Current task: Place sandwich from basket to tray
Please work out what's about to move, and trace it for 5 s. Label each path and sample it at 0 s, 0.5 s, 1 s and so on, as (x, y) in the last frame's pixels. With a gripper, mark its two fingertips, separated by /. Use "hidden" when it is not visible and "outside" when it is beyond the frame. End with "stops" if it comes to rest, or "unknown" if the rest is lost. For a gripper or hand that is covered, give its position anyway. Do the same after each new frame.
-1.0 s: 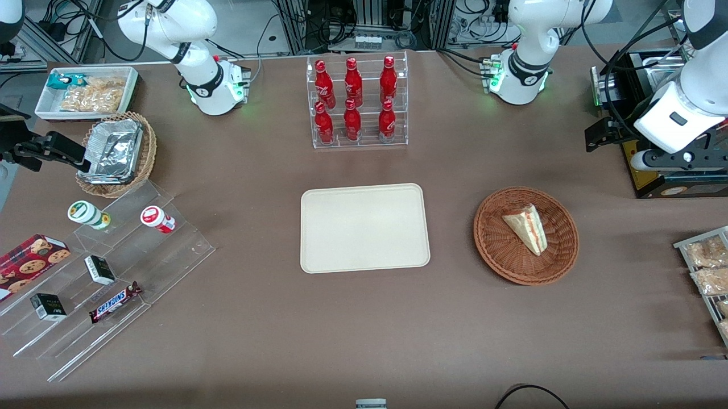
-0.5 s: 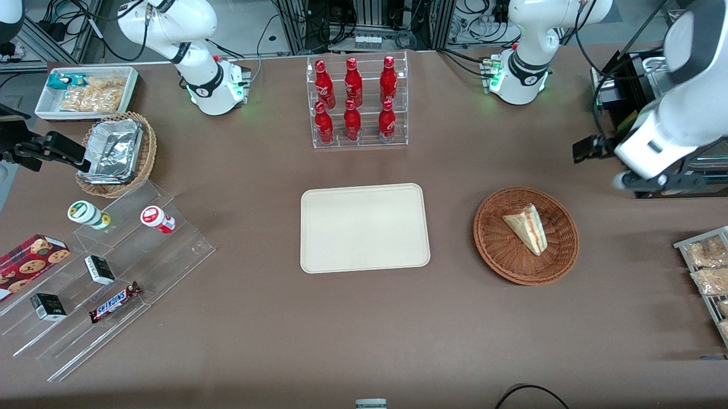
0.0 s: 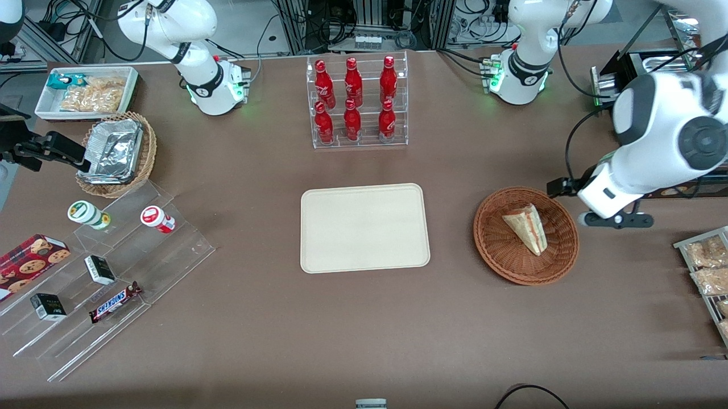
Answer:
wrapped triangular sandwich: (527, 228) (527, 228) (527, 228) (527, 228) (523, 228) (472, 228) (420, 228) (376, 227) (364, 228) stops
gripper: (553, 194)/(591, 194) (535, 211)/(567, 204) (519, 220)/(544, 202) (515, 227)/(537, 208) (521, 224)/(528, 218) (498, 221)/(503, 220) (422, 221)/(426, 220) (369, 213)/(374, 213) (362, 216)/(368, 215) (353, 219)/(374, 215) (380, 224)/(413, 215)

